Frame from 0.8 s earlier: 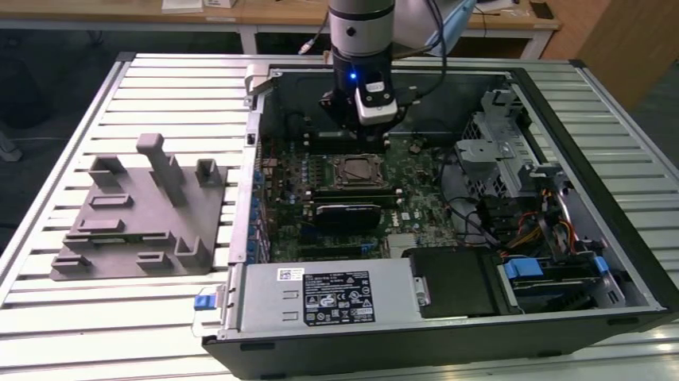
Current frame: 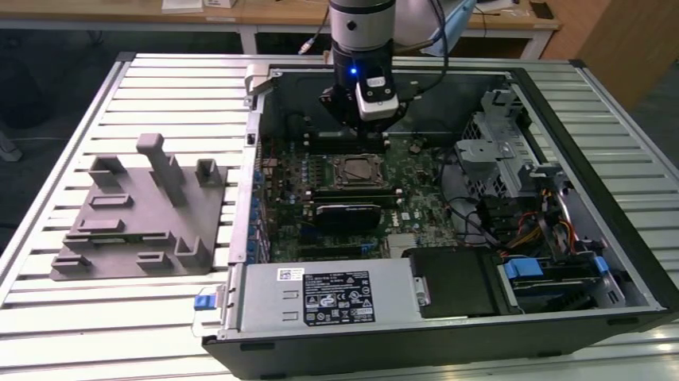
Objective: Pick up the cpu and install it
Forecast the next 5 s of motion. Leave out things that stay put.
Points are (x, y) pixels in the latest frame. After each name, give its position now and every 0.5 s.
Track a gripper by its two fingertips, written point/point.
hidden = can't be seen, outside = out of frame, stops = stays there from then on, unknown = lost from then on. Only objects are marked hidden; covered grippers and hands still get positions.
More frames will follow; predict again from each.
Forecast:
gripper: (364, 152)/(364, 152) (364, 153)/(364, 153) (365, 156)/(364, 156) (366, 162)/(365, 161) (366, 167)/(366, 167) (366, 169)/(366, 169) (365, 171)/(365, 171) (363, 174)/(363, 174) (362, 177)/(362, 177) stops

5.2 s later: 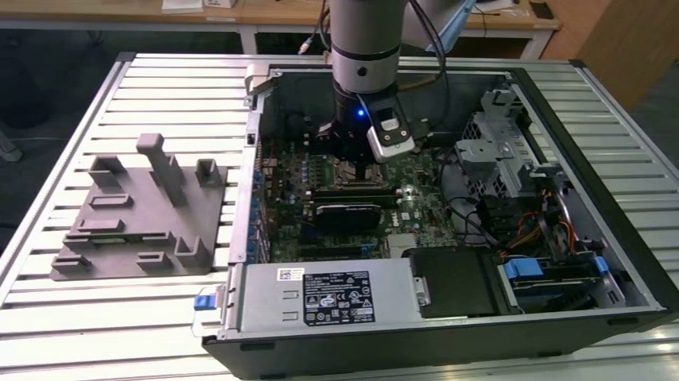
gripper: (362, 182)/(361, 182) (361, 183)/(360, 183) (356, 186)/(355, 186) (355, 186)/(355, 186) (355, 186)/(354, 186) (354, 187)/(353, 187) (353, 187)/(352, 187) (350, 188)/(350, 188) (347, 189)/(347, 189) stops

